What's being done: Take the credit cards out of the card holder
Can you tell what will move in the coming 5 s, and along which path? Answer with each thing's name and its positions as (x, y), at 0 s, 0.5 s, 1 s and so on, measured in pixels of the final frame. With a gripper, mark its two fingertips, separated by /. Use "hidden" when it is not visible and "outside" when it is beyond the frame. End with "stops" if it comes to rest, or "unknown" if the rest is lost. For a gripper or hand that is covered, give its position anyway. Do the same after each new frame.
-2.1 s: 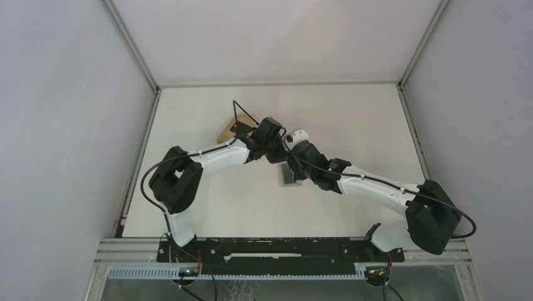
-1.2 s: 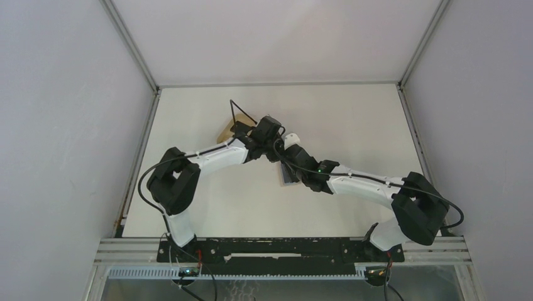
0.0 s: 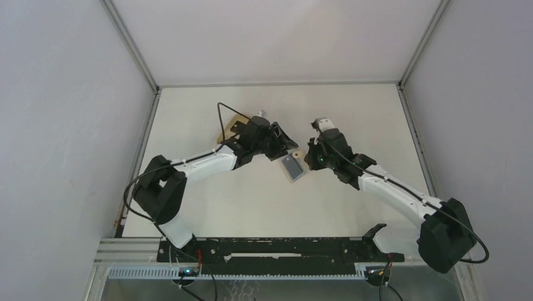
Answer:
beige card holder: (297, 164) (298, 151) (299, 124) (299, 121) stops
robot's left gripper: (287, 151)/(296, 145) (280, 138)/(284, 131) (287, 122)/(285, 119) (289, 116)/(287, 115) (296, 116)/(294, 115) (297, 116)/(297, 116) stops
robot's right gripper: (307, 158)/(307, 158) (309, 147)/(309, 147) (313, 124)/(313, 124) (312, 120)/(312, 120) (311, 120)/(311, 120) (312, 120)/(312, 120) (313, 120)/(313, 120) (313, 121)/(313, 121) stops

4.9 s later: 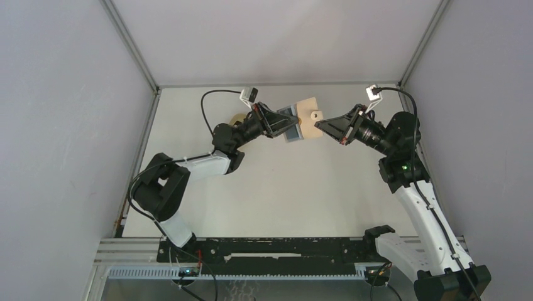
beige card holder: (301, 120) (302, 120) (305, 121) (315, 125) (313, 126) (312, 125) (312, 123) (313, 121) (313, 122) (312, 123) (312, 127)
robot's left gripper: (299, 118)/(298, 118) (302, 118)/(302, 118) (303, 118)/(303, 118) (301, 126)/(301, 126) (306, 127)/(306, 127) (306, 123)/(305, 123) (307, 123)/(306, 122) (309, 118)/(307, 117) (310, 121)/(308, 120) stops
robot's right gripper: (316, 123)/(316, 123) (317, 123)/(317, 123) (320, 121)/(320, 121) (325, 120)/(325, 120) (325, 118)/(325, 118) (325, 117)/(325, 117) (324, 117)/(324, 117) (324, 116)/(324, 116) (325, 118)/(325, 118) (328, 116)/(328, 116) (331, 116)/(331, 116)

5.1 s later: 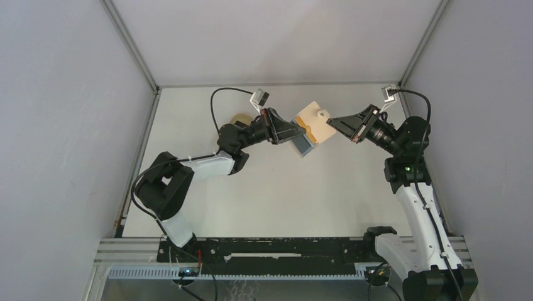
beige card holder: (312, 129) (329, 126) (340, 124) (338, 125) (336, 127) (336, 127) (336, 128) (311, 137) (304, 153) (309, 171) (309, 172)
orange credit card: (311, 126) (297, 130) (273, 132) (233, 134) (231, 140) (231, 141) (230, 146) (228, 147) (228, 147) (228, 147) hidden
robot's left gripper: (306, 129)/(306, 129) (297, 138)/(297, 138) (270, 133)/(270, 133) (231, 136)/(231, 136) (229, 149)/(229, 149) (226, 143)/(226, 143) (225, 148)/(228, 144) (215, 143)/(223, 132) (209, 133)/(219, 124) (216, 138)/(227, 129) (271, 155)/(278, 153)
robot's right gripper: (330, 119)/(330, 119) (338, 118)/(338, 118) (347, 112)/(347, 112) (346, 114)/(346, 114) (345, 115)/(345, 115) (344, 116)/(344, 116) (344, 116)/(344, 116) (321, 124)/(321, 124) (306, 147)/(306, 147) (327, 161)/(329, 163) (321, 165)/(325, 168)

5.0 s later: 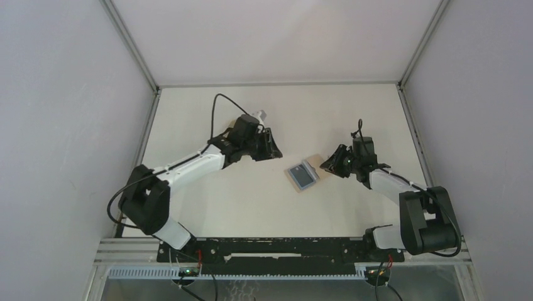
robot's left gripper: (274, 155)/(281, 154) (311, 152)/(311, 152) (312, 164)/(312, 164) (309, 173)/(309, 173) (312, 170)/(312, 170) (311, 173)/(311, 173) (312, 171)/(312, 171) (309, 174)/(309, 174) stops
robot's right gripper: (322, 166)/(325, 168) (327, 165)/(331, 167) (327, 164)/(332, 167) (328, 164)/(333, 167) (328, 163)/(333, 167) (328, 162)/(333, 166) (327, 162)/(332, 165) (315, 162)/(319, 164) (310, 163)/(312, 165) (311, 163)/(314, 165) (315, 160)/(322, 161)

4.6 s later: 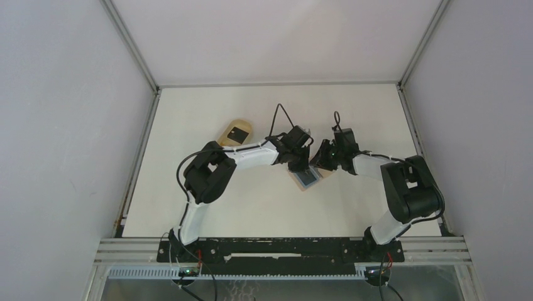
robot's left gripper: (309, 174)/(309, 174) (309, 174)/(309, 174) (308, 174)/(308, 174) (308, 174)/(308, 174) (308, 174)/(308, 174) (308, 174)/(308, 174) (308, 174)/(308, 174) (307, 175)/(307, 175) (303, 175)/(303, 175) (294, 174)/(294, 174) (293, 175)/(293, 175)
robot's right gripper: (311, 163)/(315, 164) (316, 154)/(324, 155) (309, 168)/(320, 167) (309, 169)/(320, 168) (311, 168)/(318, 168) (314, 169)/(316, 169) (309, 169)/(316, 169) (307, 165)/(316, 170) (312, 162)/(318, 171) (314, 157)/(320, 170) (309, 141)/(320, 148)

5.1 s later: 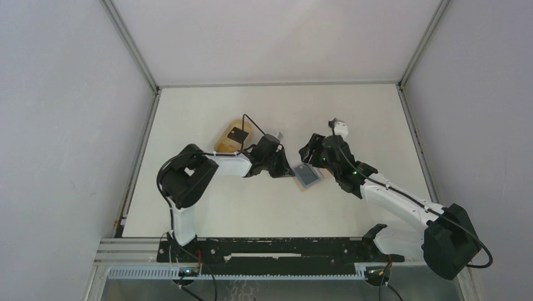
robot's right gripper: (301, 151)/(313, 154) (292, 188)/(300, 186) (295, 185)/(302, 184) (299, 178)/(307, 177) (297, 179)/(304, 177) (299, 178)/(306, 175) (301, 176)/(309, 173) (305, 166)/(313, 164) (299, 172)/(307, 168) stops

